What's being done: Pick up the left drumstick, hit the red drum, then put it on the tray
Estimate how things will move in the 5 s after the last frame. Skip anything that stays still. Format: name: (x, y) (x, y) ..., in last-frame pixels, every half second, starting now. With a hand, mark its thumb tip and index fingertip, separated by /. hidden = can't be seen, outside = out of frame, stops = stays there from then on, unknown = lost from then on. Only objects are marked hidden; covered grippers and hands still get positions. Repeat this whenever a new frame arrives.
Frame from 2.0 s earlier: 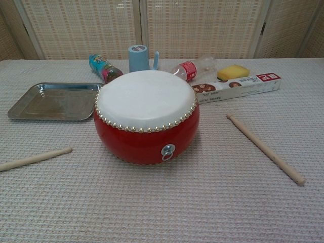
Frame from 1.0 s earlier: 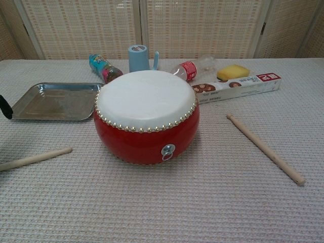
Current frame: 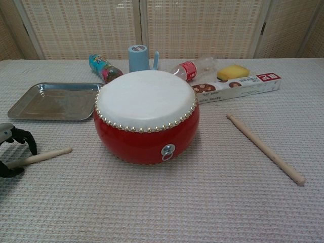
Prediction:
wooden drumstick: (23, 162) (23, 162) (21, 161) (14, 147) (5, 113) (4, 108) (6, 120) (6, 127) (11, 121) (22, 108) (42, 106)
five-fingered robot hand: (23, 170)/(35, 154) (26, 169)/(38, 154) (27, 166)/(36, 157) (20, 153)/(26, 144) (7, 119)/(4, 104) (1, 108)/(0, 92) (0, 114)/(0, 101) (13, 109)/(11, 99) (38, 102)/(30, 94) (55, 105)/(49, 97) (58, 108)/(48, 102)

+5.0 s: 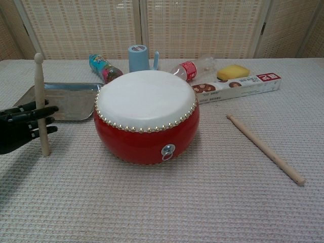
wooden drumstick: (42, 106) (37, 107) (32, 106) (31, 107) (35, 113) (29, 122) (20, 125) (13, 129) (9, 133) (9, 129) (4, 108)
five-fingered robot hand: (58, 108)/(48, 102) (59, 109)/(47, 104) (47, 101)/(44, 105) (48, 103)/(45, 108) (52, 110)/(48, 113) (50, 113)/(40, 114) (47, 123)/(36, 118) (44, 141)/(35, 133) (45, 156)/(35, 143) (41, 151)/(32, 141) (31, 129)/(23, 115)

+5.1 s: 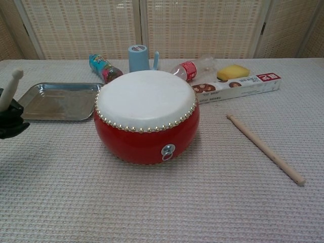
wooden drumstick: (3, 104) (20, 84) (65, 76) (93, 62) (96, 65) (98, 74) (102, 61) (103, 71) (105, 67) (103, 69) (99, 56)
five-fingered robot hand: (29, 124)/(22, 110) (37, 101)/(30, 81) (67, 89)/(67, 78) (95, 79)/(94, 68) (94, 79)/(96, 70) (94, 87)/(98, 78) (101, 75)/(103, 66) (100, 83)/(104, 74) (103, 81)/(106, 71) (100, 81)/(104, 72) (99, 71)/(100, 61)

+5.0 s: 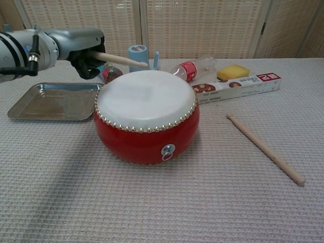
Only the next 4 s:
wooden drumstick: (99, 56) (98, 73) (65, 46) (50, 62) (55, 75) (62, 80) (66, 94) (68, 96) (68, 96)
five-fingered robot hand: (99, 71)/(100, 61) (95, 86)/(99, 77) (72, 63)/(68, 51) (53, 75)/(52, 66) (56, 85)/(61, 73) (63, 88)/(76, 68) (62, 97)/(76, 71) (59, 87)/(71, 57) outside

